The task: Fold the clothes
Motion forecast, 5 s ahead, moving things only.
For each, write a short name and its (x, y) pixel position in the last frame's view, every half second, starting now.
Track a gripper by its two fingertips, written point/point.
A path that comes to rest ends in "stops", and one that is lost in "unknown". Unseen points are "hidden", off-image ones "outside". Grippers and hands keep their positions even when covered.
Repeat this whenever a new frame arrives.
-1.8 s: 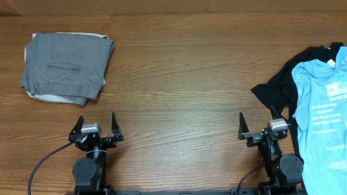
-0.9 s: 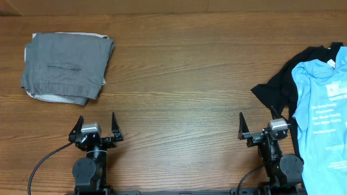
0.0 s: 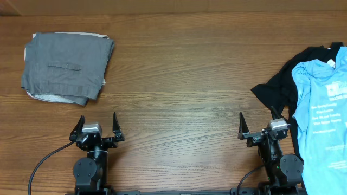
robot's right gripper: (241, 113)/(271, 107) (241, 113)/(271, 107) (241, 115)/(268, 111) (282, 104)/(320, 104) (300, 52)/(336, 64) (317, 89)/(336, 102) (295, 106)/(307, 116) (293, 112)/(304, 120) (294, 114)/(301, 119) (298, 117)/(298, 117) (322, 82)/(322, 82)

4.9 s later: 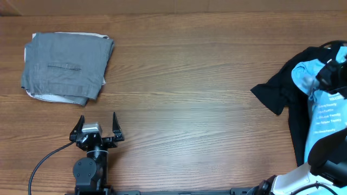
light blue t-shirt: (327, 121) (315, 115) (293, 109) (263, 113) (233, 116) (208, 117) stops
robot's left gripper: (84, 117)/(113, 113) (84, 117)/(113, 113) (84, 117)/(113, 113) (84, 117)/(113, 113) (84, 117)/(113, 113) (84, 117)/(113, 113) (84, 117)/(113, 113) (95, 112)/(126, 117) (125, 96)/(145, 94) (125, 115)/(139, 103) (139, 121)/(157, 119)
robot's right gripper: (320, 87)/(320, 87) (308, 61)/(308, 61) (220, 48)/(220, 48) (153, 86)/(154, 86) (117, 71)/(118, 70) (153, 98)/(155, 98) (149, 101)/(151, 100) (147, 98)/(149, 98) (147, 98)/(150, 98) (166, 102)/(172, 102) (210, 105)/(221, 106)

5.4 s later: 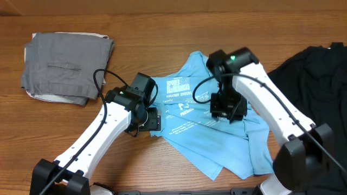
black t-shirt: (314, 113) (314, 113) (314, 113) (314, 113) (315, 113) (320, 115) (325, 116) stops
robot's right gripper: (218, 123)/(231, 124) (218, 160)/(219, 160) (211, 170)/(211, 170) (223, 129)/(223, 129) (272, 90)/(272, 90) (265, 90)/(265, 90) (309, 86)/(309, 86) (317, 59)/(326, 72) (276, 46)/(291, 60) (247, 87)/(247, 87) (239, 93)/(239, 93)

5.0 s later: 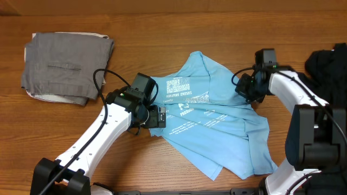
robot's right gripper: (240, 93)/(240, 93) (235, 91)/(239, 93) (213, 90)/(222, 92) (206, 93)/(217, 94) (207, 93)/(218, 94) (210, 99)/(219, 99) (209, 101)/(217, 101) (213, 99)/(214, 99) (220, 74)/(220, 74) (241, 44)/(241, 44) (237, 44)/(239, 45)

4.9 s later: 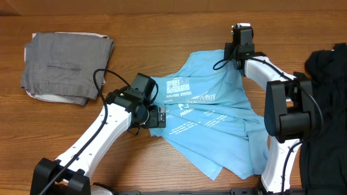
robot's right gripper: (236, 47)/(237, 47) (235, 48)/(252, 49) (228, 63)/(239, 66) (224, 74)/(236, 77) (223, 75)/(235, 78) (230, 76)/(231, 76) (238, 73)/(241, 74) (253, 72)/(254, 72) (260, 69)/(269, 71) (246, 61)/(259, 65) (236, 65)/(258, 73)

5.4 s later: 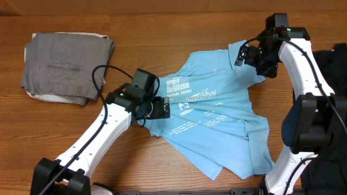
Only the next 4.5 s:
light blue t-shirt: (211, 109) (211, 109) (211, 109) (211, 109) (220, 113) stops
robot's left gripper: (147, 112)/(168, 110) (165, 64)/(165, 64) (179, 78)/(179, 78) (184, 93)/(184, 93) (211, 116)/(212, 117) (185, 79)/(197, 80) (177, 79)/(194, 82) (175, 81)/(190, 86) (174, 89)/(178, 90) (163, 89)/(167, 90)

